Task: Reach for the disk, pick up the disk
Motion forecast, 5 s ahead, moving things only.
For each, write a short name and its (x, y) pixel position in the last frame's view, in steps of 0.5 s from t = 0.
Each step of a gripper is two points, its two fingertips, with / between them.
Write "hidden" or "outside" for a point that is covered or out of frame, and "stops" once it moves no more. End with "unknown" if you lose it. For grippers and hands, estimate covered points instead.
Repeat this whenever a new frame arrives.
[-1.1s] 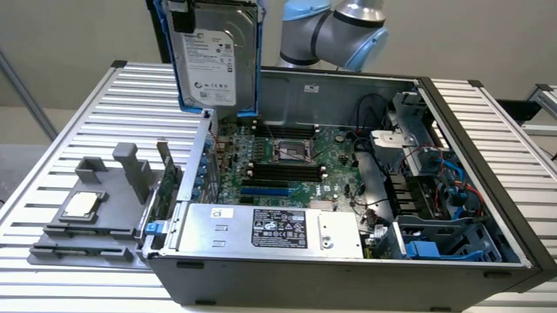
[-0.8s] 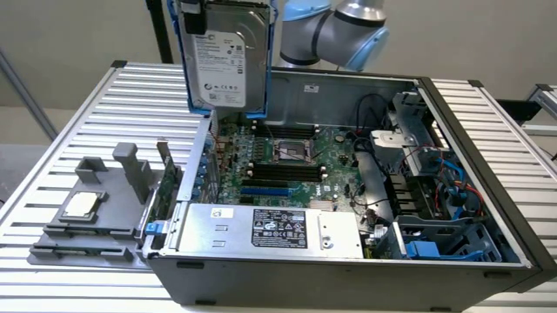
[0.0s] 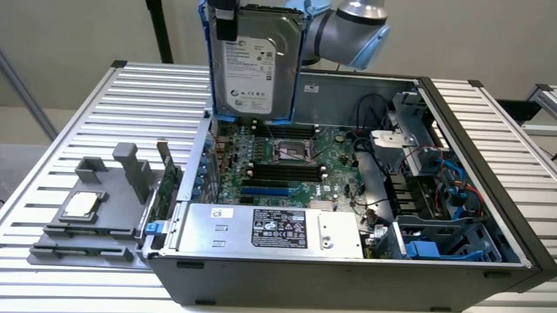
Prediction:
hard disk in blue caddy: (256, 65) (269, 72) (281, 77) (296, 81) (315, 85) (336, 89) (358, 93) (379, 95) (397, 98) (419, 103) (442, 111)
robot gripper: (227, 40)/(229, 33) (241, 47)/(242, 40) (253, 52)/(254, 45) (268, 58)/(269, 50) (287, 62)/(287, 54) (310, 66)/(309, 58) (335, 69)/(333, 62) (358, 73)/(356, 65) (377, 76)/(374, 68) (401, 81)/(398, 73) (427, 90)/(423, 82)

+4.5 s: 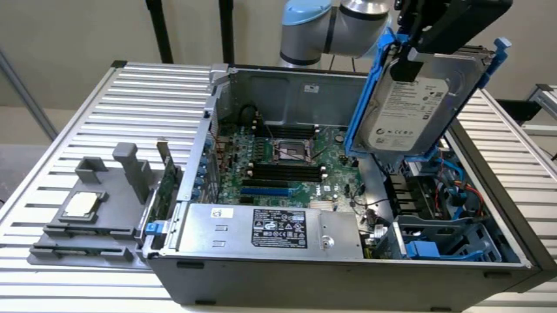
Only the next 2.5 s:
hard disk in blue caddy: (419, 103) (442, 111) (461, 119) (474, 128) (487, 138) (500, 147)
robot gripper: (401, 81)/(398, 73) (427, 90)/(423, 82) (450, 99)/(445, 90) (467, 108)/(462, 99) (484, 117)/(479, 108) (501, 126)/(495, 117)

